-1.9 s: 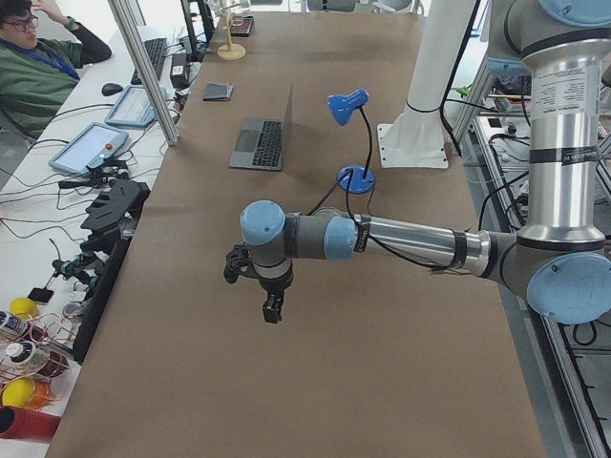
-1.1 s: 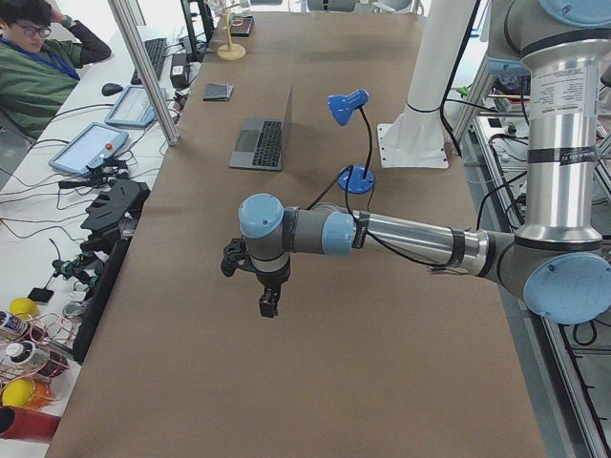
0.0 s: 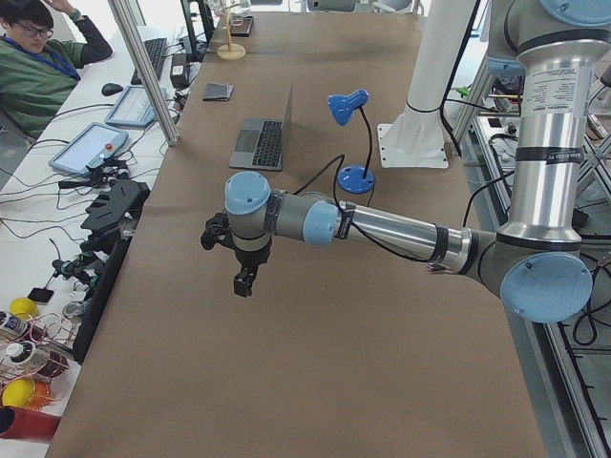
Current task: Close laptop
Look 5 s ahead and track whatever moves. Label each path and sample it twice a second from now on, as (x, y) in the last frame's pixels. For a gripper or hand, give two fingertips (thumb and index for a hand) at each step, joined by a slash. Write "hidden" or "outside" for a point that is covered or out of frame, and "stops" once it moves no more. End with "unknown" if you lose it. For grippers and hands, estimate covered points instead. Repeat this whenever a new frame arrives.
left gripper: (241, 296)/(244, 293) (224, 279)/(228, 276) (209, 259)/(213, 257) (229, 218)/(233, 215) (249, 177)/(253, 174) (266, 147)/(269, 144) (276, 140)/(279, 138) (286, 134)/(288, 131) (288, 133)/(290, 130) (285, 129)/(286, 127) (280, 125)/(282, 122)
right gripper: outside outside (305, 14)/(307, 13) (308, 29)/(310, 28) (313, 42)/(315, 40) (315, 54)/(317, 52) (313, 67)/(315, 65) (311, 80)/(313, 78) (305, 87)/(307, 85) (299, 88)/(301, 86) (292, 87)/(294, 85)
person's hand: (47, 5)/(40, 0) (44, 13)/(38, 7) (42, 20)/(36, 13) (44, 17)/(38, 10) (45, 13)/(40, 5) stops

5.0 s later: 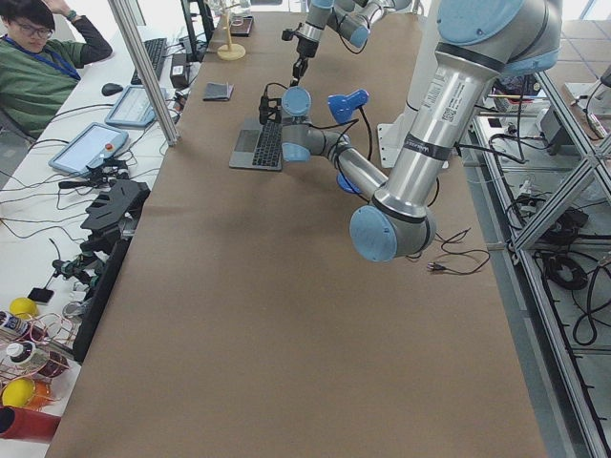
left gripper: (281, 125)/(283, 122) (272, 126)/(274, 123) (263, 128)/(265, 125) (254, 133)/(257, 130) (247, 141)/(250, 138) (244, 149)/(247, 146) (242, 158)/(245, 155) (244, 154)/(247, 151) (247, 149)/(250, 147) (246, 162)/(249, 160) (239, 200)/(243, 198)
right gripper: (292, 87)/(294, 85) (286, 87)/(288, 85) (280, 89)/(282, 87) (271, 92)/(273, 90) (265, 99)/(267, 97) (260, 105)/(262, 103) (255, 111)/(258, 109) (257, 104)/(260, 102) (260, 95)/(263, 93) (269, 75)/(272, 73) (288, 38)/(290, 36)

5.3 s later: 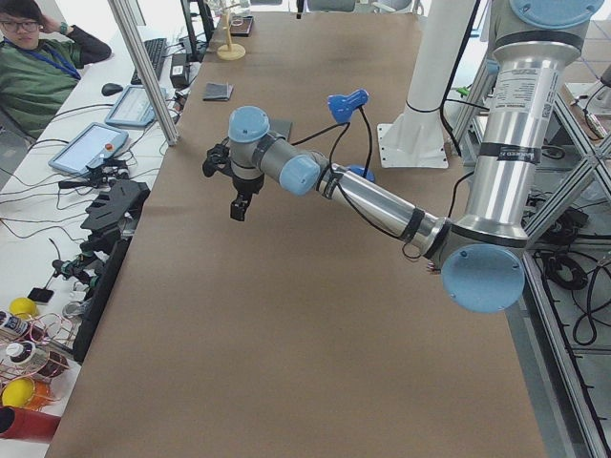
left gripper: (236, 220)/(240, 218) (248, 261)/(252, 259) (261, 302)/(265, 299) (266, 324)/(271, 321) stops
person's hand: (41, 25)/(36, 18) (44, 18)/(39, 11) (46, 12)/(41, 4) (46, 16)/(41, 8) (45, 24)/(39, 17) (44, 25)/(38, 18) (45, 23)/(39, 17) stops

